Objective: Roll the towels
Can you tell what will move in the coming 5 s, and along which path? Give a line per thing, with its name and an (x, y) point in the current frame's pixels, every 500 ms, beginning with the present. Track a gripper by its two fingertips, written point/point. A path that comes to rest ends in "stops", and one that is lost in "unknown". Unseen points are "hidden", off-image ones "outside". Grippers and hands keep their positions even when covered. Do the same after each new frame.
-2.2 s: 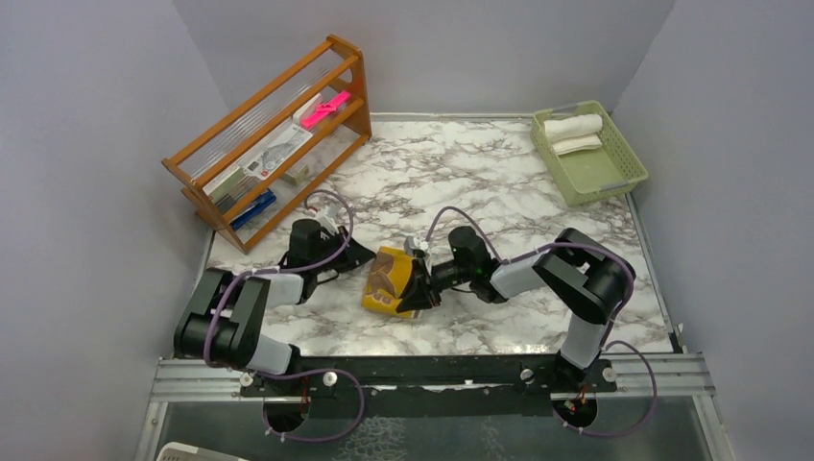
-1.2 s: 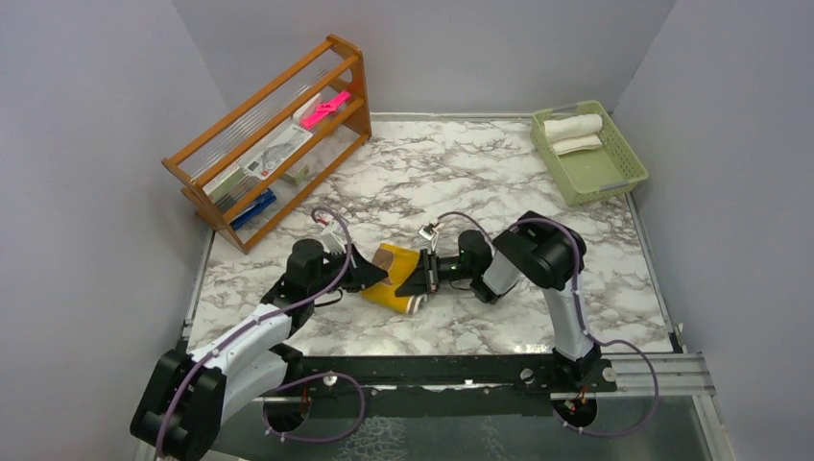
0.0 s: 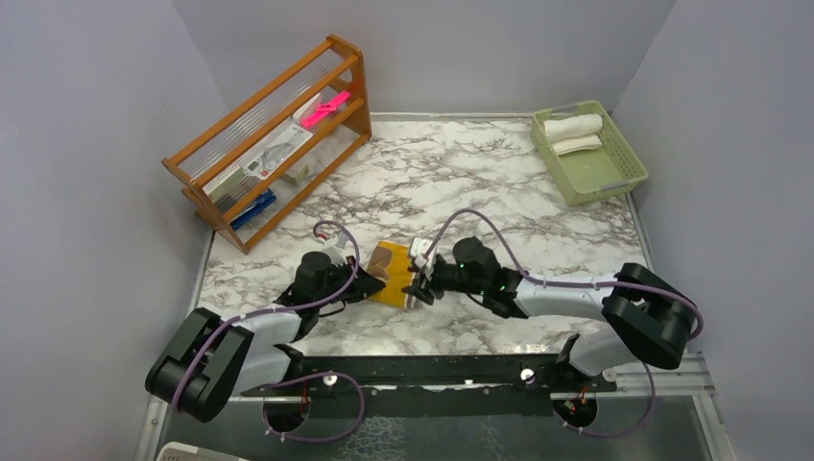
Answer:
yellow patterned towel: (392, 274) (389, 274) (384, 271) (382, 269) (378, 264) (377, 268) (379, 270) (380, 271) (382, 268) (388, 247) (389, 242)
robot's left gripper: (383, 282)/(383, 282) (378, 281)/(378, 281) (364, 280)/(365, 280) (350, 273)/(351, 273) (351, 282)/(351, 282) (350, 284)/(350, 284) (351, 279)/(352, 279) (351, 247)/(351, 247) (353, 246)/(353, 246) (365, 247)/(365, 247) (371, 231)/(371, 231)
robot's right gripper: (402, 288)/(407, 269) (403, 301)/(407, 281) (395, 299)/(397, 285) (399, 290)/(399, 285) (385, 285)/(384, 281) (386, 293)/(386, 288) (403, 277)/(407, 258) (380, 253)/(381, 251) (385, 261)/(386, 260) (394, 226)/(394, 225) (389, 214)/(391, 207)

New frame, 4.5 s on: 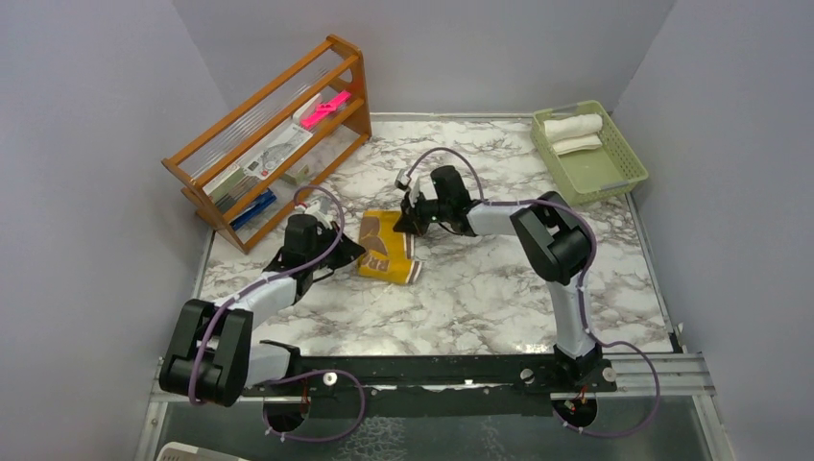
robot's left gripper: (363, 248)/(363, 248) (371, 231)/(371, 231) (374, 241)/(377, 240) (370, 244)/(381, 240) (367, 248)/(376, 246) (377, 248)/(377, 248) (375, 244)/(375, 244) (370, 245)/(370, 245) (360, 263)/(360, 263) stops
robot's right gripper: (393, 229)/(394, 228) (389, 213)/(390, 209) (416, 211)/(424, 192) (418, 219)/(424, 200) (418, 221)/(423, 203) (420, 228)/(426, 208) (443, 207)/(448, 201) (416, 182)/(434, 162) (386, 276)/(395, 246) (388, 294)/(386, 269) (383, 292)/(380, 274)

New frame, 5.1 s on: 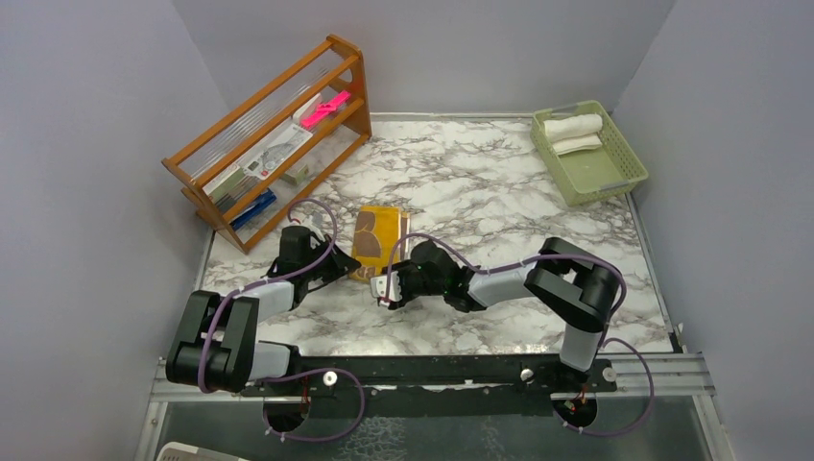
robot's left gripper: (358, 262)/(358, 262) (359, 263)/(359, 263) (358, 262)/(359, 262) (345, 252)/(351, 248) (339, 240)/(346, 237) (347, 245)/(353, 242) (364, 256)/(367, 255) (362, 252)/(364, 251) (362, 251)/(364, 250) (362, 251)/(364, 250) (352, 235)/(355, 233)
robot's right gripper: (383, 291)/(380, 274) (379, 284)/(377, 264) (374, 278)/(373, 272) (375, 281)/(375, 279) (369, 261)/(369, 260) (372, 260)/(372, 260) (373, 260)/(374, 260) (378, 254)/(390, 243) (378, 287)/(378, 248) (375, 278)/(374, 252) (373, 265)/(373, 262)

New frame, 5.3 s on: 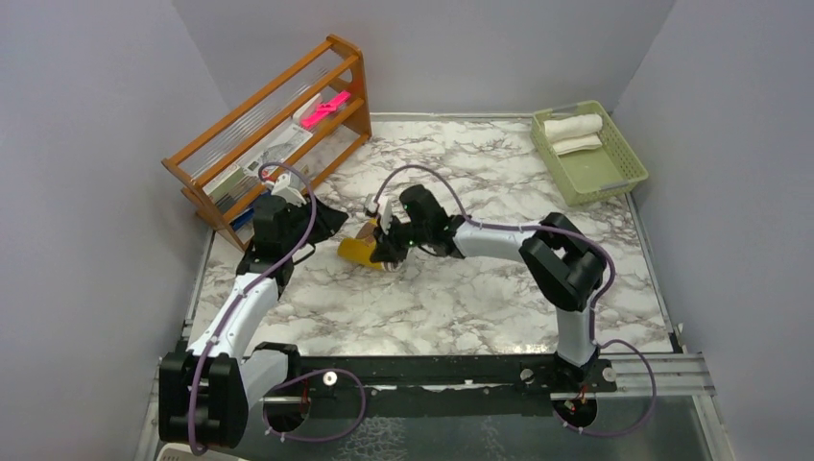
yellow patterned towel: (370, 247) (383, 248) (386, 247) (390, 243) (390, 241) (390, 237) (397, 232) (405, 226) (408, 234) (411, 236) (414, 237)
robot's left gripper: (342, 215)/(346, 214) (352, 242)/(356, 240) (375, 252)/(378, 251) (376, 242)/(379, 241) (378, 241)/(380, 240) (376, 240)/(378, 239) (361, 215)/(365, 214) (355, 220)/(360, 218) (384, 238)/(394, 234) (392, 242)/(406, 233) (401, 235)/(413, 226)
robot's right gripper: (372, 258)/(373, 255) (388, 259)/(388, 259) (385, 259)/(388, 257) (387, 275)/(400, 242) (377, 272)/(387, 237) (379, 261)/(388, 236) (382, 250)/(387, 241) (402, 234)/(406, 230) (407, 238)/(408, 240) stops

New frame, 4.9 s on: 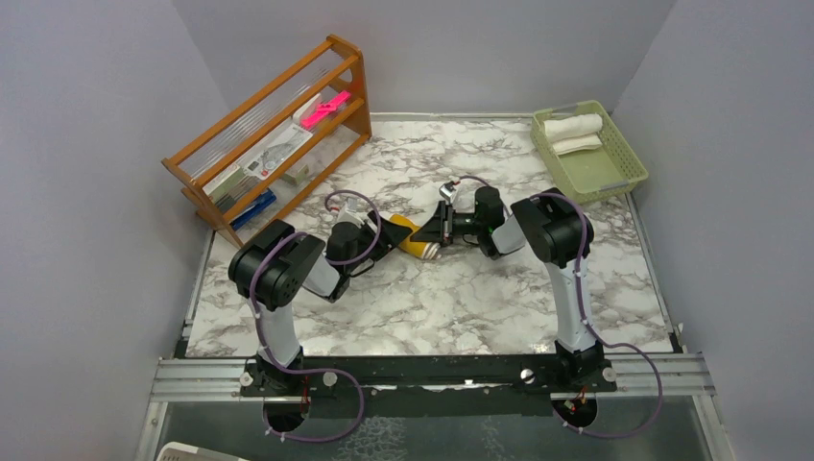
yellow patterned towel: (413, 237) (416, 237) (405, 201) (418, 205) (422, 210) (421, 204) (420, 196) (424, 198) (421, 194) (410, 189) (423, 186)
robot's left gripper: (398, 237)/(410, 228) (407, 229)/(411, 227) (403, 192)/(407, 193) (420, 194)/(421, 199) (424, 200)/(424, 205) (424, 194)/(425, 198) (420, 185)/(422, 189) (425, 194)/(427, 199) (419, 184)/(424, 188) (405, 180)/(411, 181) (396, 180)/(407, 181)
robot's right gripper: (410, 241)/(411, 243) (412, 240)/(413, 243) (426, 221)/(430, 207) (438, 232)/(430, 202) (437, 252)/(420, 229) (438, 253)/(422, 221) (417, 233)/(412, 207) (412, 227)/(409, 199) (409, 224)/(410, 200) (400, 216)/(405, 201) (401, 208)/(403, 206)

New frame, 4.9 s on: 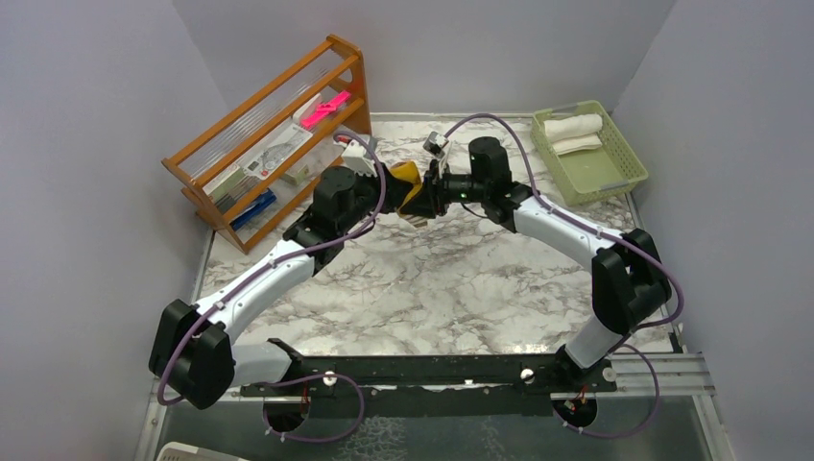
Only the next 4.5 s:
yellow patterned towel: (408, 192) (487, 159) (569, 150) (595, 152) (588, 152) stops
robot's left gripper: (400, 182)/(407, 182) (336, 151)/(375, 147) (320, 156)/(357, 150) (330, 163)/(365, 159) (335, 166)/(369, 161) (335, 167)/(369, 162) (334, 171)/(368, 167) (327, 178)/(363, 178) (322, 206)/(357, 207) (321, 207)/(356, 209)
robot's right gripper: (401, 210)/(403, 205) (451, 184)/(454, 182) (569, 150)/(572, 155) (587, 145)/(588, 151) (571, 141)/(575, 161) (573, 128)/(579, 158) (577, 116)/(586, 150) (452, 166)/(473, 155) (449, 188)/(473, 181) (451, 181)/(482, 176)

